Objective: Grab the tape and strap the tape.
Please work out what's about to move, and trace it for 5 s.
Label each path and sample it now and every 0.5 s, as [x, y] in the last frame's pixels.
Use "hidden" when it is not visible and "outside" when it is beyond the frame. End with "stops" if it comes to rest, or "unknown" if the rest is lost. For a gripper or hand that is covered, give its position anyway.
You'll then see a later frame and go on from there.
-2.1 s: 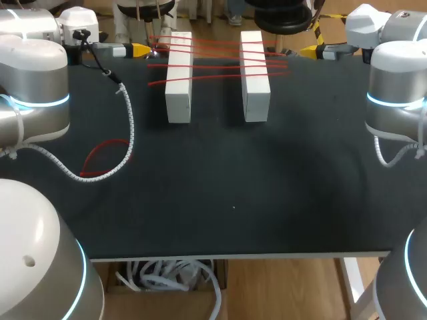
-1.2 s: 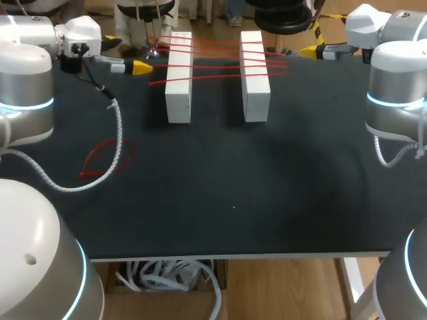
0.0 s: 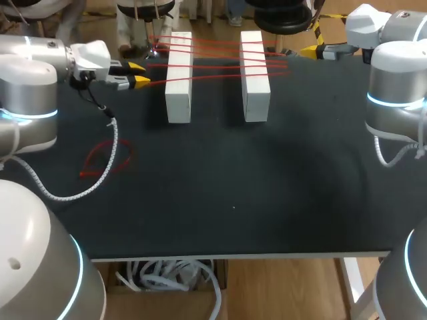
red zip tie: [218, 77] [218, 77] [218, 77] [218, 75] [219, 73] [223, 72] [226, 71] [228, 66] [231, 60] [236, 40] [237, 37]
robot's left gripper: [142, 74] [145, 78] [147, 81] [148, 82] [152, 80] [157, 68] [157, 61] [157, 60] [160, 52] [166, 34] [166, 30]

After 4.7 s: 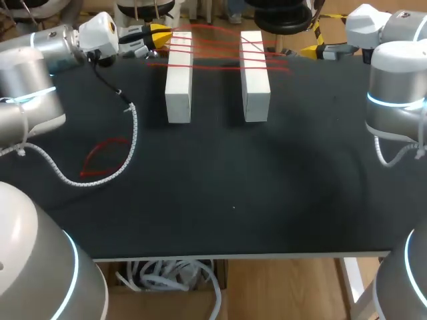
robot's right gripper: [324, 35] [324, 35] [325, 40] [325, 53] [328, 81] [330, 89] [328, 94] [328, 95] [335, 90] [336, 90] [315, 94]

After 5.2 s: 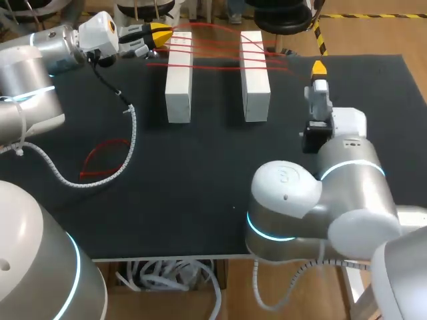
red zip tie: [238, 41] [238, 41] [238, 41] [238, 41] [238, 41] [238, 41] [238, 41] [239, 39] [241, 37] stops
robot's right gripper: [313, 97] [309, 96] [293, 82] [269, 71] [269, 56] [273, 45] [282, 45] [292, 47] [298, 46] [301, 48] [303, 48]

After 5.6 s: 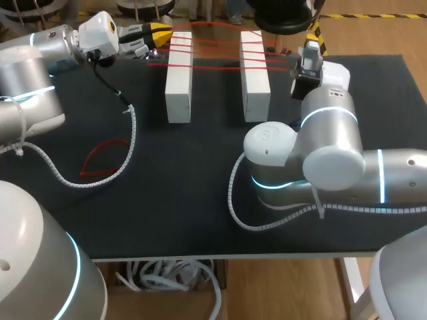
red zip tie: [244, 33] [244, 32] [244, 32] [246, 31] [242, 30] [241, 29] [241, 26] [241, 22] [240, 23] [241, 27] [241, 31]
robot's left gripper: [166, 30] [166, 30] [166, 30] [166, 30] [166, 30] [166, 30] [166, 30] [166, 30] [166, 30] [168, 32] [168, 18]
robot's right gripper: [307, 50] [303, 49] [300, 48] [299, 45] [295, 46] [293, 45] [291, 39] [291, 29] [288, 24] stops

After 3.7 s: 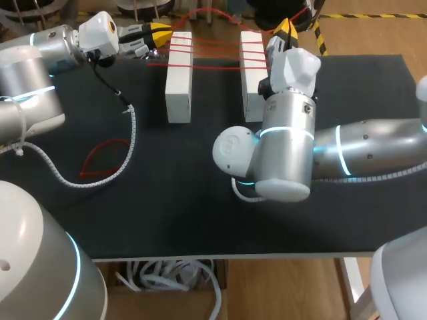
red zip tie: [240, 21] [241, 25] [241, 29] [242, 33] [243, 32] [245, 31] [247, 31] [249, 33] [249, 33] [248, 32] [245, 28]
robot's left gripper: [166, 30] [166, 30] [167, 27] [170, 13] [175, 6] [178, 3] outside outside outside stops
robot's right gripper: [288, 26] [289, 24] [289, 24] [289, 24] [289, 24] [289, 24] [289, 24] [289, 24] [289, 24] [283, 21] [277, 7]

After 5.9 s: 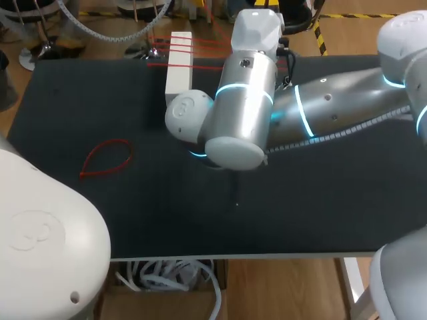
red zip tie: [244, 23] [247, 20] [250, 17] [251, 17] [247, 22] [244, 16] [244, 13] [243, 14] stops
robot's right gripper: outside [272, 0] outside [280, 4] [263, 7] outside outside outside outside outside outside

